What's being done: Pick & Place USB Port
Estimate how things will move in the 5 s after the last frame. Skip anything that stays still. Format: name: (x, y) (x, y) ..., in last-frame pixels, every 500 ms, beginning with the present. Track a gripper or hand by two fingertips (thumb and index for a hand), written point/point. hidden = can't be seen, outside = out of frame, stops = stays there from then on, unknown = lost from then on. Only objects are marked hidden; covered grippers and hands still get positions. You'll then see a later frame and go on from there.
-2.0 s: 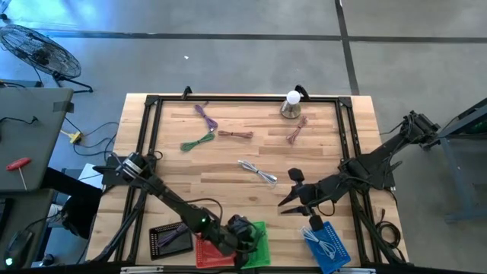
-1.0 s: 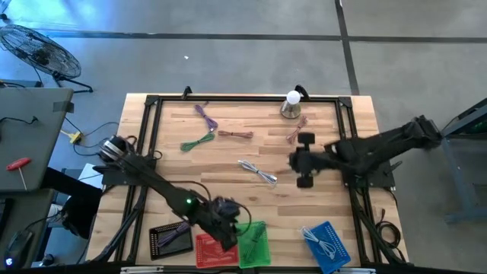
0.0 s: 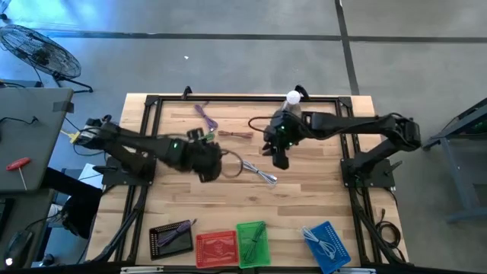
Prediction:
reddish-brown coiled cable: (236, 134) (236, 134) (236, 134) (236, 133) (235, 132) (236, 158) (236, 191) (228, 224) (225, 239) (218, 243) (215, 247)
robot's left gripper: (212, 145)/(214, 154) (231, 123)/(231, 131) (233, 129)/(233, 135) (232, 129)/(232, 136) (229, 132)/(230, 137) (236, 136)/(236, 136) (230, 177)/(230, 177) (219, 236)/(219, 237) (222, 246)/(223, 246) (211, 250)/(211, 250) (211, 246)/(219, 255)
robot's right gripper: (263, 155)/(263, 150) (286, 176)/(284, 171) (294, 173)/(293, 168) (294, 172)/(292, 166) (293, 174)/(291, 169) (291, 176)/(289, 171) (296, 189)/(293, 183) (299, 205)/(296, 199) (301, 209)/(298, 203) stops

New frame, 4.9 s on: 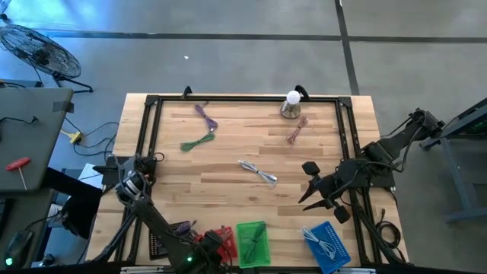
green coiled cable: (197, 142) (197, 142) (197, 142) (197, 142) (197, 142) (197, 142) (197, 142) (202, 148) (224, 155) (251, 196) (264, 195)
robot's left gripper: (211, 247)/(218, 254) (206, 234)/(215, 242) (230, 170)/(235, 180) (219, 123)/(224, 132) (196, 120)/(196, 129) (194, 133)/(196, 140) (194, 141)/(197, 148) (195, 146)/(196, 146) (226, 161)/(226, 162) (255, 197)/(255, 198) (267, 199)/(267, 200)
robot's right gripper: (303, 210)/(299, 204) (304, 210)/(300, 204) (304, 209)/(300, 203) (301, 202)/(298, 196) (298, 201)/(295, 195) (292, 192)/(291, 186) (292, 192)/(290, 186) (291, 193)/(290, 187) (289, 195)/(286, 189) (280, 194)/(277, 185) (271, 203)/(265, 186)

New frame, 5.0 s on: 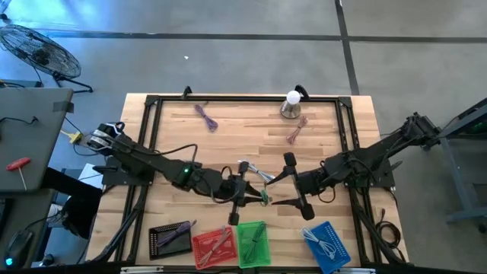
green coiled cable: (264, 195) (267, 193) (273, 196) (278, 215) (260, 235) (249, 239) (247, 233) stops
robot's left gripper: (267, 199)/(267, 200) (272, 198)/(272, 198) (269, 195)/(268, 199) (240, 184)/(240, 189) (214, 178)/(214, 183) (211, 177)/(211, 182) (209, 176)/(209, 181) (209, 175)/(209, 180) (201, 167)/(201, 172) (200, 165)/(200, 169) (201, 163)/(201, 167)
robot's right gripper: (271, 203)/(265, 186) (264, 199)/(259, 183) (266, 197)/(266, 197) (276, 217)/(276, 217) (253, 237)/(253, 236) (245, 237)/(245, 236) (241, 239)/(243, 233) (242, 232)/(243, 226) (263, 187)/(264, 183) (268, 177)/(269, 173) (268, 177)/(269, 170)

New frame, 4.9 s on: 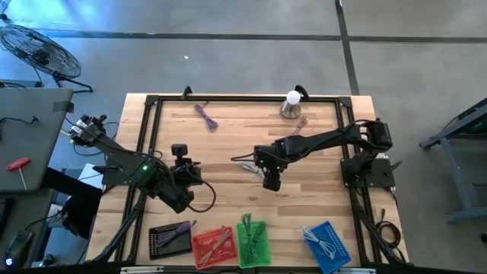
white coiled cable: (257, 172) (258, 172) hidden hidden hidden hidden (322, 245) stops
robot's left gripper: (201, 163)/(201, 167) (201, 163)/(202, 167) (200, 165)/(201, 170) (200, 165)/(201, 170) (201, 165)/(202, 169) (209, 170)/(210, 174) (212, 173)/(213, 178) (213, 175)/(213, 180) (210, 174)/(210, 178) (198, 164)/(198, 168) (192, 162)/(193, 166)
robot's right gripper: (268, 177)/(269, 170) (268, 181)/(270, 173) (268, 181)/(269, 175) (277, 180)/(277, 179) (302, 218)/(302, 218) (327, 250)/(327, 250) (327, 260)/(330, 258) (319, 246)/(324, 241) (296, 164)/(302, 160) (294, 125)/(301, 123) (291, 129)/(298, 128)

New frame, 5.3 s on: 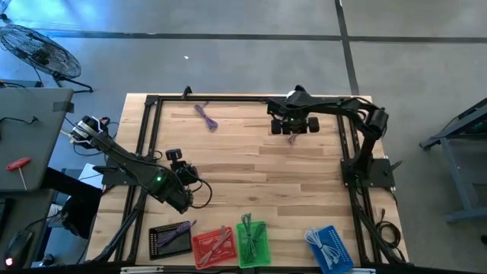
reddish-brown coiled cable: (297, 130) (296, 130) (296, 130) (294, 129) (291, 127) (286, 144) (281, 185) (271, 205) (259, 210) (247, 216) (235, 228)
robot's left gripper: (192, 164)/(192, 168) (191, 168)/(192, 172) (191, 168)/(192, 172) (193, 168)/(193, 172) (198, 172)/(199, 176) (222, 185)/(222, 189) (248, 199)/(245, 207) (269, 192)/(265, 208) (278, 196)/(275, 209) (267, 202)/(267, 203) (240, 229)/(240, 229)
robot's right gripper: (292, 134)/(299, 133) (290, 133)/(296, 133) (291, 137)/(297, 138) (292, 139)/(293, 139) (294, 142)/(294, 142) (291, 157)/(291, 157) (288, 198)/(288, 198) (282, 211)/(282, 211) (281, 214)/(281, 214) (289, 235)/(287, 228) (313, 248)/(308, 240)

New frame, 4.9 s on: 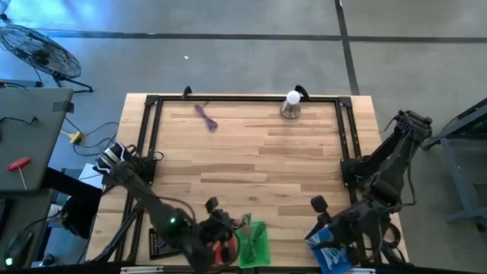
reddish-brown coiled cable: (235, 228) hidden hidden hidden hidden (219, 246) stops
human hand: outside outside outside outside outside outside outside outside (171, 266)/(172, 258) (172, 263)/(177, 250) (185, 247)/(183, 241)
robot's left gripper: (245, 222)/(245, 223) (223, 243)/(223, 244) (217, 243)/(219, 245) (215, 240)/(220, 246) (236, 177)/(238, 182) (232, 128)/(233, 132) (210, 122)/(211, 126) (200, 120)/(199, 123) (203, 115)/(203, 119) (206, 112)/(205, 120) (208, 110)/(205, 117)
robot's right gripper: (310, 248)/(305, 239) (317, 248)/(311, 240) (317, 245)/(312, 238) (314, 243)/(309, 236) (311, 242)/(307, 234) (302, 221)/(299, 213) (298, 209)/(297, 201) (297, 200)/(296, 192) (294, 189)/(294, 181) stops

